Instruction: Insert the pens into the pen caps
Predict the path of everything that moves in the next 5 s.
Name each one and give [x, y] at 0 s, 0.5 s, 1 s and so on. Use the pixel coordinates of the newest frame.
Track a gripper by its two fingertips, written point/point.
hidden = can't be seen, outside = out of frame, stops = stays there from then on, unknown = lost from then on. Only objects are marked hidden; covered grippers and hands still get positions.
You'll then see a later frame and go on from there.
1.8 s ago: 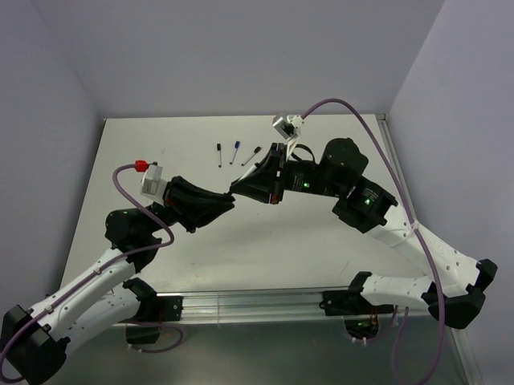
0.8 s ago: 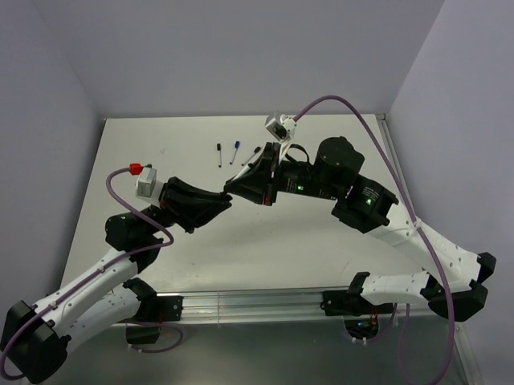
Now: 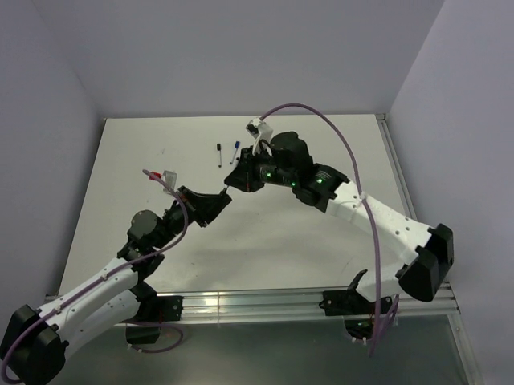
white pen: [232, 174] [249, 209] [253, 221] [243, 217] [232, 211] [223, 207] [225, 216] [226, 223] stops
black pen cap: [224, 192] [207, 189] hidden hidden hidden hidden hidden hidden hidden hidden hidden
robot's left gripper: [228, 195]/[229, 196] [210, 193]/[212, 192] [212, 208]/[214, 207] [217, 207]/[219, 205] [227, 195]/[229, 194] [226, 198]/[228, 197] [232, 207]/[233, 206] [234, 214]/[236, 213] [217, 210]/[219, 209] [199, 234]/[201, 233] [199, 236]/[200, 234]
robot's right gripper: [226, 181]/[228, 180] [245, 218]/[246, 218] [248, 228]/[250, 229] [244, 226]/[251, 228] [253, 216]/[261, 218] [259, 209]/[267, 210] [259, 206]/[267, 206] [258, 204]/[266, 203] [252, 207]/[260, 204] [233, 197]/[242, 189] [225, 217]/[232, 208]

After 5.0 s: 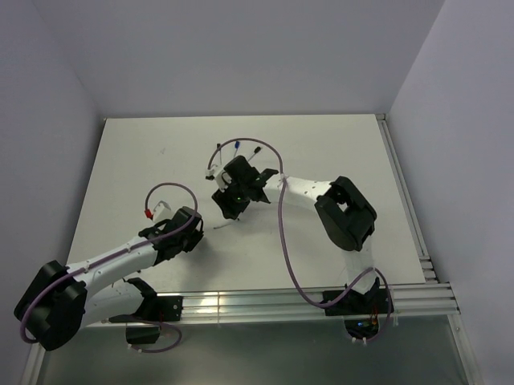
white pen: [226, 224] [226, 224] [226, 222] [226, 220] [229, 222] [236, 221] [243, 218] [245, 210] [249, 209] [247, 210] [241, 214]
black pen cap: hidden hidden hidden hidden [203, 216] [210, 200] [218, 213] [220, 215] [217, 237] stops
robot's left gripper: [199, 236]/[200, 234] [199, 235]/[200, 233] [199, 234]/[200, 232] [197, 233]/[199, 231] [206, 220]/[208, 218] [214, 205]/[215, 204] [222, 218]/[222, 217] [223, 222]/[223, 220] [215, 243]/[219, 239] [212, 236]/[217, 231] [214, 207]/[219, 201]
robot's right gripper: [225, 217]/[232, 208] [223, 225]/[230, 215] [225, 228]/[231, 219] [227, 225]/[229, 222] [230, 228]/[230, 228] [238, 224]/[238, 224] [245, 220]/[245, 220] [247, 212]/[247, 212] [250, 210]/[250, 210] [249, 213]/[249, 213] [239, 218]/[239, 218]

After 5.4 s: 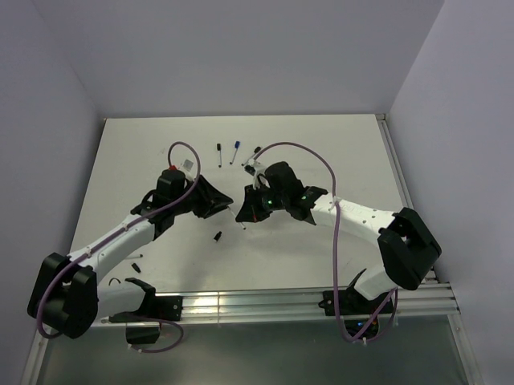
white pen: [236, 217] [237, 214] [238, 211] [239, 211] [241, 211] [241, 211] [242, 210] [251, 203] [263, 194] stops
robot's left gripper: [225, 206]/[231, 200] [229, 204]/[234, 200] [234, 205]/[236, 203] [236, 204]/[236, 204] [239, 204]/[239, 204] [240, 204]/[240, 204] [240, 204]/[240, 203] [231, 201]/[237, 195] [233, 250]/[242, 239] [220, 248]/[229, 234] [215, 237]/[221, 223]
robot's right gripper: [237, 219]/[237, 219] [237, 215]/[237, 215] [237, 212]/[237, 212] [236, 213]/[239, 211] [235, 215]/[239, 214] [236, 216]/[238, 215] [237, 215]/[238, 215] [240, 213]/[241, 212] [260, 195]/[262, 194] stops

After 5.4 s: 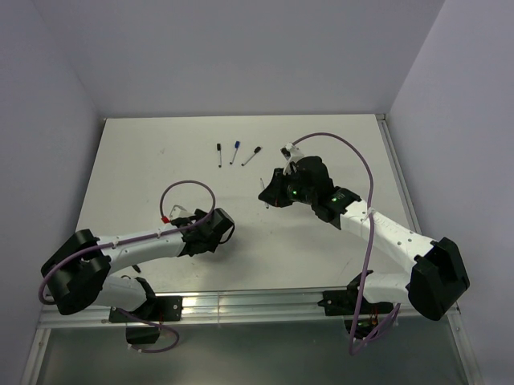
robot's left gripper: [216, 238]/[223, 224] [216, 239]/[223, 225] [214, 237]/[221, 223] [214, 226]/[219, 212] [217, 231]/[223, 217] [215, 237]/[222, 223] [213, 238]/[220, 224] [211, 235]/[217, 221] [210, 234]/[216, 222] [208, 236]/[217, 227] [211, 233]/[218, 228]

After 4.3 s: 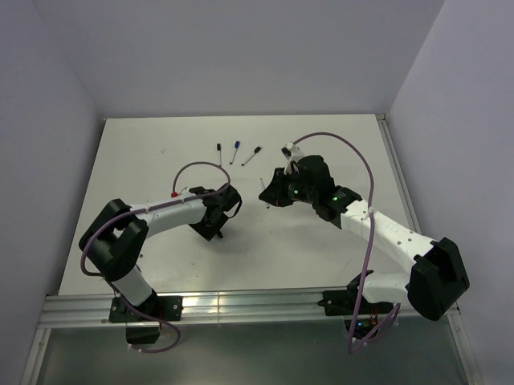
white pen: [264, 193] [265, 193] [265, 193] [266, 192] [264, 193] [258, 194] [250, 176] [237, 176] [231, 180] stops
black pen cap: [219, 234] [219, 234] [219, 234] [219, 234] [222, 218] [225, 174] [225, 156] [220, 156] stops
robot's left gripper: [209, 235]/[217, 225] [211, 233]/[219, 227] [211, 234]/[218, 228] [213, 234]/[220, 228] [219, 231]/[219, 231] [229, 185]/[229, 185] [224, 148]/[224, 148] [217, 150]/[217, 150] stops
robot's right gripper: [261, 196]/[262, 196] [261, 196]/[262, 196] [261, 196]/[263, 195] [262, 195]/[263, 195] [262, 195]/[263, 195] [255, 198]/[256, 198] [243, 175]/[244, 175] [231, 178]/[232, 177] [224, 186]/[225, 185] stops

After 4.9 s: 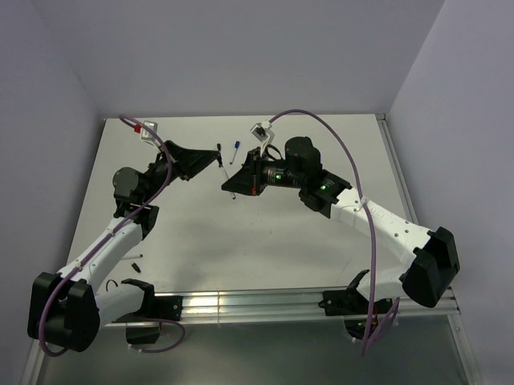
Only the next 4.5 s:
white pen: [227, 181] [227, 181] [229, 181] [233, 180] [239, 180] [244, 182] [248, 184] [252, 187] [252, 191] [253, 196]
black pen cap: [219, 159] [220, 160] [222, 160] [227, 161] [233, 162] [239, 164] [244, 167] [248, 169] [247, 174] [246, 179]
robot's left gripper: [218, 152]/[218, 152] [219, 153]/[219, 153] [221, 154]/[221, 154] [225, 157]/[225, 157] [230, 158]/[230, 158] [243, 160]/[243, 160] [248, 163]/[249, 163] [249, 166]/[249, 166] [249, 173]/[249, 173] [246, 177]/[246, 177]
robot's right gripper: [222, 187]/[223, 186] [222, 186]/[223, 186] [223, 185]/[224, 185] [227, 184]/[228, 183] [231, 184]/[232, 183] [241, 184]/[242, 183] [246, 186]/[247, 185] [247, 188]/[249, 187] [249, 195]/[250, 194] [248, 199]/[248, 198]

